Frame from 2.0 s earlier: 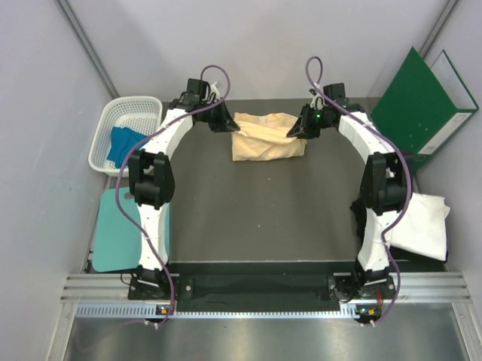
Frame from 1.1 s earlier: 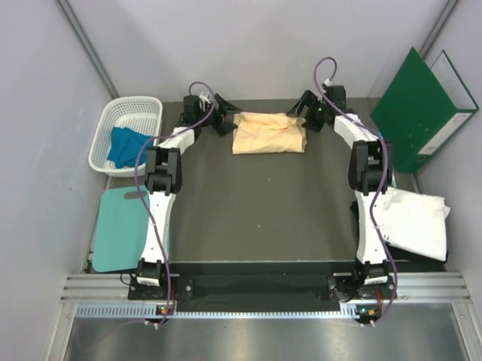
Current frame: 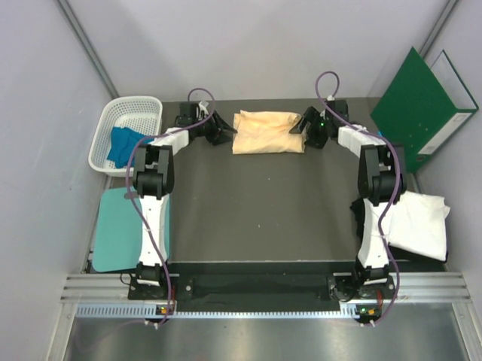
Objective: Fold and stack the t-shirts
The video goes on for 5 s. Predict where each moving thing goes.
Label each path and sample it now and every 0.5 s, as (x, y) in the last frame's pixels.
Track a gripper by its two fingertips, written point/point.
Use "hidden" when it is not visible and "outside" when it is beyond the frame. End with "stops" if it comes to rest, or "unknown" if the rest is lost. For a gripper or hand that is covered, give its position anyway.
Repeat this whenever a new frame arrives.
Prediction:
peach t-shirt: (269, 133) (269, 133) (268, 143) (273, 164) stops
robot's left gripper: (232, 139)/(237, 132) (235, 137)/(235, 137) (231, 156)/(231, 156) (226, 183)/(227, 181) (226, 159)/(235, 152) (253, 140)/(253, 140) (259, 146)/(259, 146) (257, 153)/(257, 153) (251, 152)/(251, 152) (244, 152)/(244, 152) (246, 167)/(246, 167)
robot's right gripper: (290, 132)/(304, 142) (290, 138)/(292, 140) (290, 154)/(291, 155) (294, 182)/(304, 188) (304, 169)/(307, 171) (294, 154)/(294, 154) (295, 153)/(296, 153) (307, 150)/(307, 150) (323, 156)/(323, 156) (308, 152)/(308, 152) (283, 177)/(283, 177)

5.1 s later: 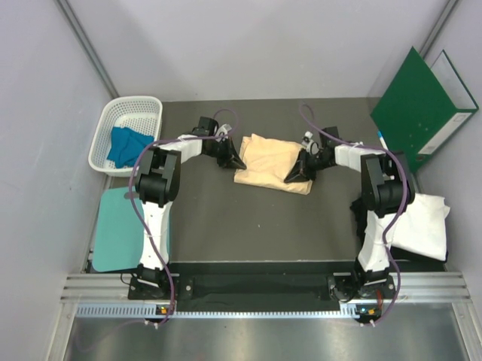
white folded t-shirt: (407, 222) (407, 222) (407, 222) (407, 222) (407, 222) (407, 222) (407, 222) (408, 222) (406, 220) (387, 209) (347, 192)
black folded t-shirt: (400, 227) (400, 227) (400, 227) (400, 227) (400, 227) (400, 227) (400, 227) (400, 227) (398, 226) (380, 216) (343, 200)
white pen with green band: hidden hidden hidden hidden hidden hidden hidden (392, 173) (391, 173) (388, 170) (377, 163)
robot's left gripper: (246, 168)/(246, 168) (245, 168)/(245, 168) (243, 144)/(253, 139) (249, 149)/(250, 148) (244, 152)/(244, 152) (234, 153)/(235, 152) (217, 150)/(234, 141) stops
robot's right gripper: (285, 182)/(285, 182) (287, 191)/(288, 191) (301, 171)/(301, 171) (316, 168)/(316, 168) (334, 171)/(334, 171) (331, 168)/(359, 170) (336, 194)/(362, 189) (350, 220)/(368, 214) (375, 217)/(376, 217) (348, 203)/(349, 203) (312, 198)/(314, 197)

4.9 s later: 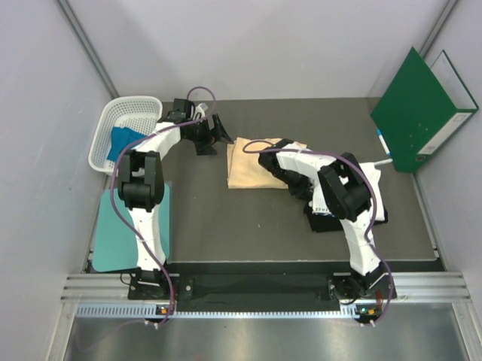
peach t-shirt: (267, 163) (267, 163) (267, 163) (267, 163) (267, 163) (267, 163) (267, 163) (268, 164) (251, 164) (237, 162) (237, 163)
robot's left gripper: (217, 153)/(233, 142) (217, 156)/(232, 145) (217, 161)/(233, 151) (217, 163)/(233, 152) (218, 163)/(233, 152) (218, 163)/(233, 152) (218, 167)/(233, 156) (245, 168)/(245, 168) (213, 167)/(214, 167) stops
robot's right gripper: (314, 198)/(315, 197) (285, 183)/(312, 177) (303, 193)/(323, 190) (316, 208)/(323, 207) (320, 205)/(321, 205) (325, 215)/(325, 215) (301, 203)/(328, 200) (283, 177)/(312, 175) (275, 166)/(299, 172) (259, 164)/(277, 172) (252, 164)/(260, 169)

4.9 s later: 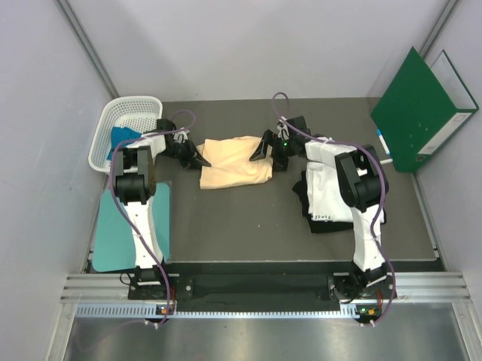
peach t-shirt: (236, 162) (238, 164) (264, 164) (306, 179) (327, 189) (343, 184) (348, 191) stops
robot's left gripper: (210, 167)/(210, 167) (204, 168)/(216, 154) (193, 165)/(207, 151) (196, 166)/(209, 151) (198, 165)/(211, 151) (201, 166)/(214, 152) (202, 166)/(215, 151) (249, 173)/(264, 166) (287, 168)/(300, 162) (319, 175)/(331, 172) (314, 173)/(328, 171)
robot's right gripper: (250, 161)/(264, 169) (262, 170)/(265, 171) (283, 159)/(286, 159) (321, 169)/(325, 169) (359, 200)/(363, 201) (378, 185)/(382, 187) (370, 198)/(398, 206) (373, 173)/(401, 185) (365, 176)/(391, 188) (371, 168)/(398, 184) (372, 169)/(398, 184)

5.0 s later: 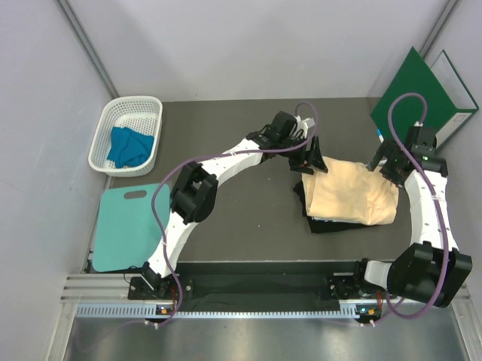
robot's left gripper: (315, 174)/(328, 172) (321, 175)/(321, 175) (317, 168)/(317, 168) (300, 180)/(314, 178) (263, 171)/(284, 167) (240, 173)/(261, 168) (236, 180)/(258, 175) (235, 182)/(257, 178) (235, 182)/(257, 178) (230, 180)/(252, 176) (223, 179)/(245, 174)
robot's right gripper: (372, 169)/(398, 184) (372, 171)/(398, 186) (365, 177)/(389, 192) (367, 175)/(392, 189) (338, 158)/(340, 158) (304, 186)/(304, 186) (300, 217)/(300, 217) (311, 223)/(311, 223) (312, 203)/(312, 203) (285, 194)/(285, 194) (291, 193)/(291, 193)

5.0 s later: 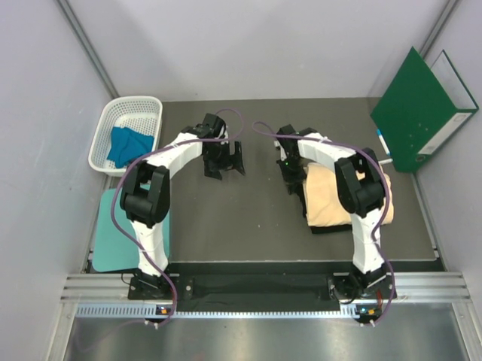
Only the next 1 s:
peach t-shirt: (348, 195) (359, 199) (403, 216)
black folded t-shirt: (342, 202) (353, 205) (396, 221)
robot's right gripper: (291, 193)/(291, 193) (313, 201)/(313, 201) (356, 209)/(356, 209)

